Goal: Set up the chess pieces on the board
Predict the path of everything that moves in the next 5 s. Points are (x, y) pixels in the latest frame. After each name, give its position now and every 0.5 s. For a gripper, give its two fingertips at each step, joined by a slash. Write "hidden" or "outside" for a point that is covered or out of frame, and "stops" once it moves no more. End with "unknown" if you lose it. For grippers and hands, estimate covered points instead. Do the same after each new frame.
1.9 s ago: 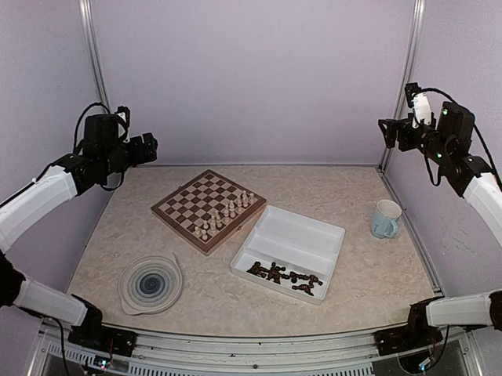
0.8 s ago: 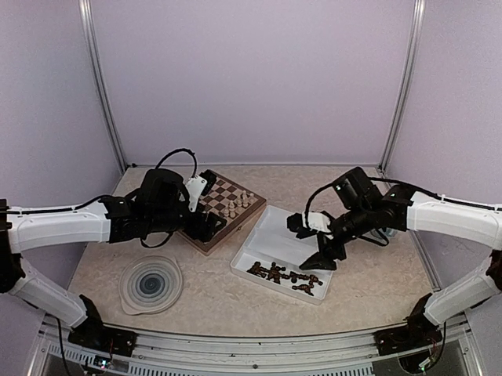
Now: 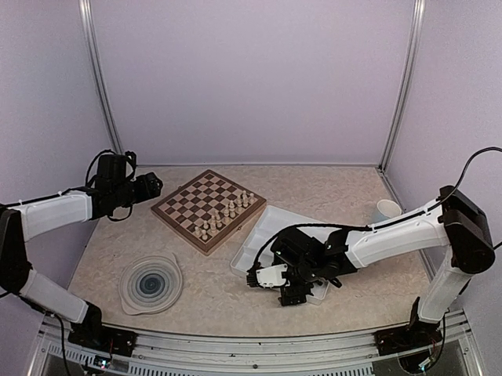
white plastic tray: (290, 252) (298, 237) (305, 223) (308, 220) (311, 218) (316, 218) (321, 217) stops
wooden chessboard: (209, 211) (209, 211) (209, 211) (209, 211) (215, 217) (228, 224) (232, 226) (232, 226) (233, 229) (237, 243) (240, 254)
robot's left gripper: (140, 191)/(161, 183) (137, 179)/(156, 170) (154, 191)/(172, 182) (166, 194)/(180, 186) (173, 213)/(189, 205) (183, 232)/(201, 227) (180, 202)/(199, 198) (201, 162)/(218, 157) (209, 190)/(224, 186) (203, 212)/(219, 211) (196, 225)/(213, 226)
robot's right gripper: (280, 298)/(276, 264) (298, 273)/(302, 242) (314, 256)/(323, 229) (320, 249)/(331, 221) (314, 242)/(324, 211) (311, 248)/(319, 218) (310, 248)/(317, 219) (312, 250)/(318, 221) (316, 251)/(321, 222) (316, 251)/(321, 222) (320, 234)/(328, 214)

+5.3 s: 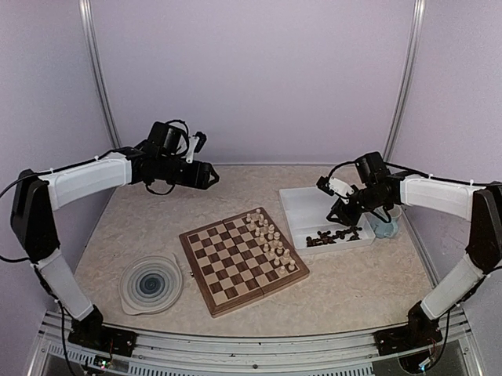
dark chess pawn: (343, 237) (343, 237) (343, 237) (343, 223) (319, 220) (266, 250) (238, 281) (232, 289) (231, 294) stops
robot's left gripper: (200, 177)/(218, 180) (198, 170)/(217, 172) (198, 167)/(216, 169) (198, 167)/(216, 168) (192, 165)/(210, 166) (188, 163)/(206, 164) (179, 155)/(197, 155) (175, 154)/(194, 153) stops
robot's right gripper: (329, 218)/(334, 210) (340, 230)/(345, 224) (342, 235)/(345, 232) (344, 233)/(346, 232) (325, 211)/(326, 208) (264, 254)/(263, 251) (238, 281)/(238, 279) (233, 288)/(232, 286) (233, 292)/(232, 290) stops

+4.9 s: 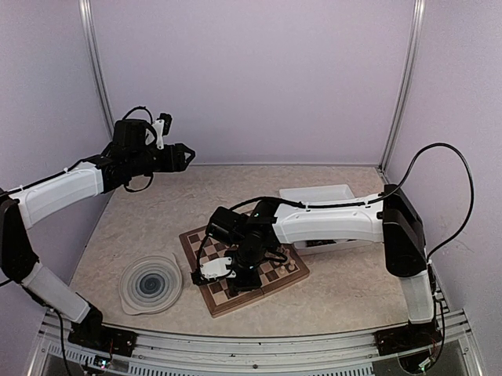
dark chess pawn: (231, 294) (231, 295) (231, 293) (230, 292) (233, 293) (233, 293) (233, 294) (230, 282) (226, 255) (227, 240) (231, 240)
robot's left gripper: (175, 155)/(193, 154) (175, 155)/(194, 154) (180, 159)/(198, 160) (209, 231)/(228, 243) (206, 266)/(226, 277) (221, 285)/(236, 292) (221, 290)/(231, 295) (224, 288)/(228, 291) (220, 249)/(224, 251) (224, 242)/(227, 245) (227, 243)/(231, 246)
robot's right gripper: (232, 292)/(232, 290) (233, 296)/(230, 285) (253, 242)/(252, 232) (285, 238)/(285, 228) (299, 226)/(300, 216) (299, 224)/(300, 214) (299, 225)/(299, 216) (294, 227)/(295, 219) (267, 214)/(267, 208) (238, 232)/(237, 227) (230, 243)/(230, 238)

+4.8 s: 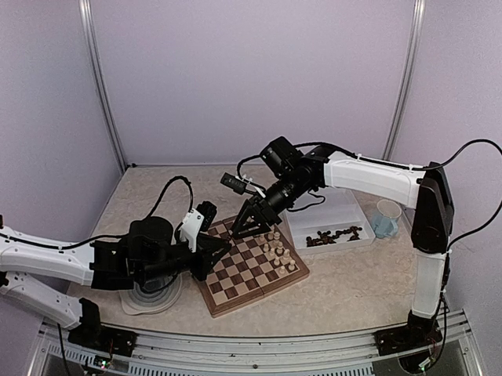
dark chess pawn: (231, 240) (232, 245) (233, 254) (226, 282) (228, 291) stops
robot's left gripper: (226, 243)/(230, 246) (227, 243)/(231, 246) (219, 238)/(233, 250) (125, 157)/(146, 152) (122, 171)/(139, 165) (123, 171)/(140, 165) (124, 172)/(141, 166) (171, 175)/(190, 177) (254, 186)/(275, 193) (263, 191)/(283, 198) (263, 192)/(283, 199)
robot's right gripper: (234, 237)/(233, 232) (230, 244)/(229, 241) (229, 240)/(229, 239) (230, 278)/(229, 275) (228, 291)/(228, 288) (232, 295)/(231, 289) (232, 298)/(229, 283) (294, 207)/(297, 197) (332, 224)/(334, 219) (344, 230)/(345, 226) (344, 239)/(346, 230)

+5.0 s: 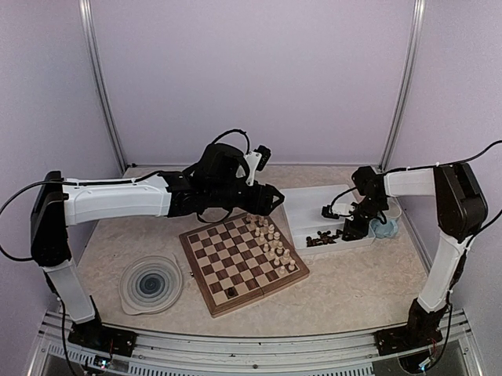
tall dark chess piece: (343, 232) (334, 212) (319, 195) (306, 195) (303, 201) (300, 183) (305, 172) (307, 172) (293, 177) (267, 184) (230, 219)
robot's left gripper: (263, 192)/(283, 199) (263, 190)/(281, 195) (282, 194)/(294, 191) (293, 202)/(302, 198) (299, 202)/(301, 201) (291, 192)/(292, 191) (298, 172)/(299, 172) (302, 175)/(303, 174) (299, 178)/(303, 176) (216, 146)/(226, 140) (133, 152)/(147, 144)
robot's right gripper: (344, 239)/(346, 230) (345, 233)/(345, 230) (320, 197)/(321, 193) (305, 201)/(305, 197) (304, 204)/(304, 199) (329, 163)/(330, 159) (314, 175)/(308, 176) (309, 174)/(305, 175) (306, 169)/(305, 169) (277, 173)/(277, 172) (230, 217)/(230, 214)

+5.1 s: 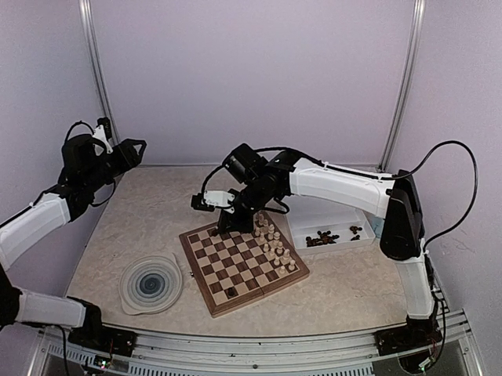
tall dark chess piece: (219, 231) (208, 252) (207, 260) (208, 260) (209, 261) (211, 262) (213, 262) (212, 262) (212, 254) (210, 249) (211, 248)
robot's left gripper: (130, 151)/(144, 143) (128, 149)/(142, 142) (128, 148)/(142, 141) (128, 148)/(142, 141) (129, 148)/(142, 141) (129, 148)/(143, 141) (139, 153)/(153, 147) (151, 199)/(165, 194) (179, 244)/(190, 243) (196, 252)/(202, 251) (207, 250)/(209, 249)
robot's right gripper: (220, 232)/(220, 228) (208, 252)/(208, 249) (207, 260)/(207, 257) (208, 260)/(208, 256) (208, 263)/(208, 255) (208, 265)/(208, 253) (220, 267)/(220, 254) (225, 264)/(225, 262) (225, 255)/(225, 253) (223, 250)/(223, 248) (224, 250)/(224, 248)

